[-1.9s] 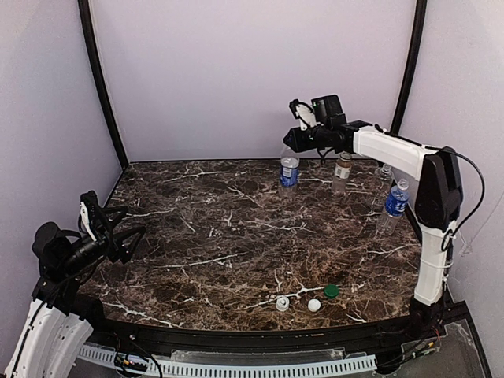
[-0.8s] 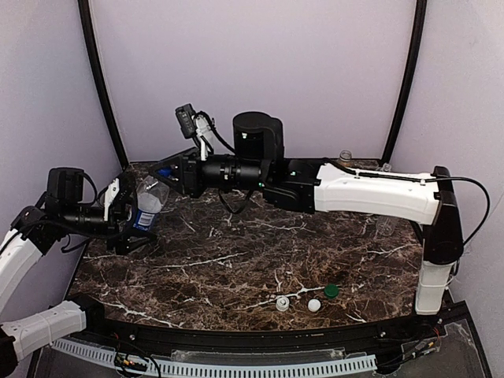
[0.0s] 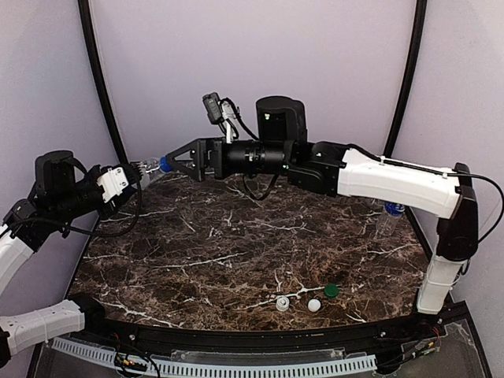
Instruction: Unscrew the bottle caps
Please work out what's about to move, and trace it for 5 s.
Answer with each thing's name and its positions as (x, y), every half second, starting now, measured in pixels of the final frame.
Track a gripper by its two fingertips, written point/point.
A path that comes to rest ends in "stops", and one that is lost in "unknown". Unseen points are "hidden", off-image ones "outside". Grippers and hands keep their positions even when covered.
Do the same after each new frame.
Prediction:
clear Pepsi bottle with blue label: (126, 178) (124, 155) (126, 156) (125, 161) (124, 166) (126, 193) (128, 227) (132, 225) (136, 196) (139, 177) (138, 175)
blue bottle cap: (165, 164) (166, 155) (170, 160) (169, 166) (168, 172) (167, 198) (167, 231) (170, 229) (172, 193) (175, 175) (176, 175)
robot's left gripper: (130, 174)/(136, 189) (114, 142)/(120, 156) (118, 142)/(123, 155) (119, 144)/(123, 156) (119, 148)/(123, 160) (122, 170)/(125, 185) (132, 224)/(131, 239) (136, 229)/(135, 244) (137, 190)/(141, 204) (129, 166)/(135, 180) (130, 163)/(135, 176)
robot's right gripper: (168, 159)/(192, 155) (169, 165)/(185, 165) (165, 164)/(171, 165) (164, 165)/(170, 166) (168, 168)/(171, 169) (162, 199)/(166, 192) (168, 241)/(165, 229) (171, 248)/(160, 225) (170, 228)/(184, 173) (176, 175)/(195, 169) (173, 173)/(181, 175)

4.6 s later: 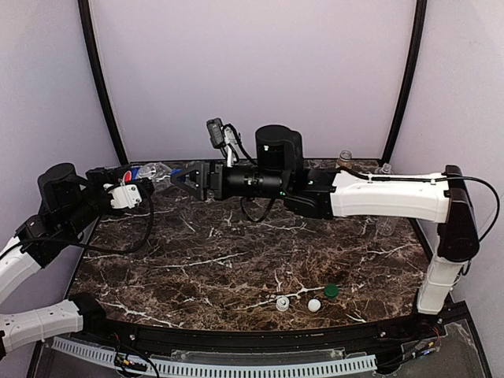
clear Pepsi bottle with blue label: (138, 175) (137, 175) (137, 178) (137, 208) (138, 226) (140, 224) (141, 196) (141, 184) (141, 185) (143, 186) (139, 209)
blue bottle cap: (176, 175) (175, 174) (174, 176) (173, 207) (176, 230) (179, 226) (180, 196) (178, 183) (178, 185) (180, 187) hidden
robot's left gripper: (130, 165)/(135, 178) (130, 163)/(135, 175) (131, 167)/(136, 181) (144, 213)/(145, 227) (144, 220)/(144, 234) (147, 221)/(147, 235) (139, 185)/(144, 197) (135, 175)/(140, 188) (136, 177)/(141, 190) (136, 177)/(141, 190) (140, 189)/(143, 202)
robot's right gripper: (173, 178)/(191, 176) (174, 172)/(180, 173) (170, 175)/(176, 173) (174, 228)/(176, 214) (179, 233)/(175, 221) (185, 228)/(174, 192) (182, 187)/(204, 148) (178, 182)/(193, 178) (174, 182)/(182, 181) (177, 188)/(182, 187) (176, 203)/(181, 197)

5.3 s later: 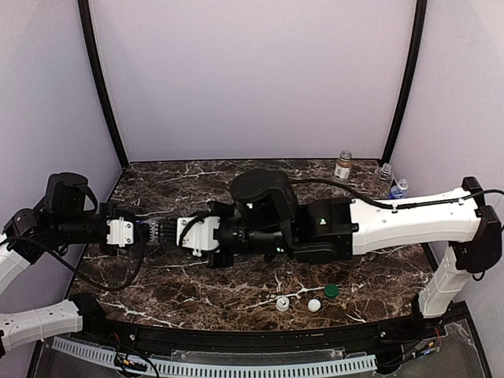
clear Pepsi bottle with blue label: (135, 229) (139, 248) (142, 243) (143, 189) (140, 177) (139, 175) (141, 184) (143, 218) (145, 260) (141, 235) (133, 214)
blue bottle cap: hidden (178, 258) (180, 251) (180, 186) (179, 175) (179, 175) (180, 186) (189, 215) (199, 252) (197, 211) hidden
robot's left gripper: (147, 221)/(147, 235) (145, 239)/(143, 252) (145, 234)/(144, 248) (138, 182)/(142, 194) (131, 165)/(136, 177) (132, 166)/(137, 178) (133, 170)/(138, 182) (149, 226)/(148, 238) (144, 250)/(141, 260) (139, 217)/(142, 229) (138, 217)/(145, 225)
robot's right gripper: (175, 242)/(175, 228) (181, 259)/(174, 254) (189, 233)/(169, 210) (192, 203)/(210, 154) (175, 177)/(191, 174) (173, 176)/(182, 177) (176, 181)/(180, 180) (186, 252)/(184, 240) (198, 252)/(192, 248) (221, 207)/(225, 197) (264, 277)/(270, 272)

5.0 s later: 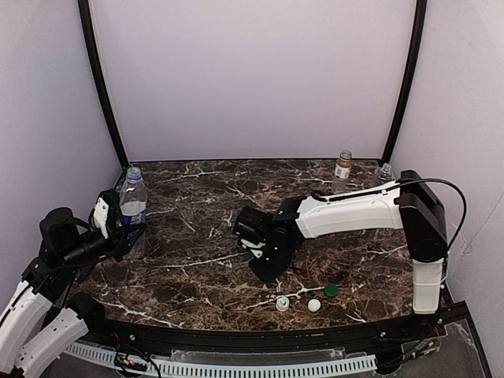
clear Pepsi bottle with blue label: (133, 214) (132, 217) (136, 225) (136, 225) (136, 225) (138, 227) (141, 232) (239, 207) (324, 189) (344, 192) (345, 194)
robot's left gripper: (138, 217)/(145, 225) (139, 219)/(146, 226) (147, 226)/(152, 236) (147, 227)/(152, 237) (147, 227)/(152, 237) (148, 228)/(153, 238) (147, 226)/(154, 241) (143, 220)/(155, 243) (140, 218)/(153, 239) stops
robot's right gripper: (264, 277)/(270, 272) (267, 285)/(292, 268) (182, 218)/(208, 193) (118, 179)/(138, 161) (117, 183)/(132, 170) (119, 190)/(133, 178) (125, 190)/(131, 185) (210, 171)/(219, 166) (334, 160)/(342, 159) (351, 162)/(359, 162) (341, 161)/(371, 161)

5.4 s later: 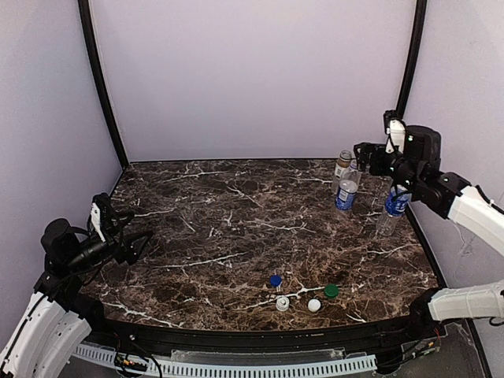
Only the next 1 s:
robot's left gripper: (133, 214)/(151, 231) (116, 209)/(141, 219) (104, 213)/(132, 218)
robot's right gripper: (356, 148)/(386, 149) (367, 214)/(394, 219) (390, 237)/(412, 254)

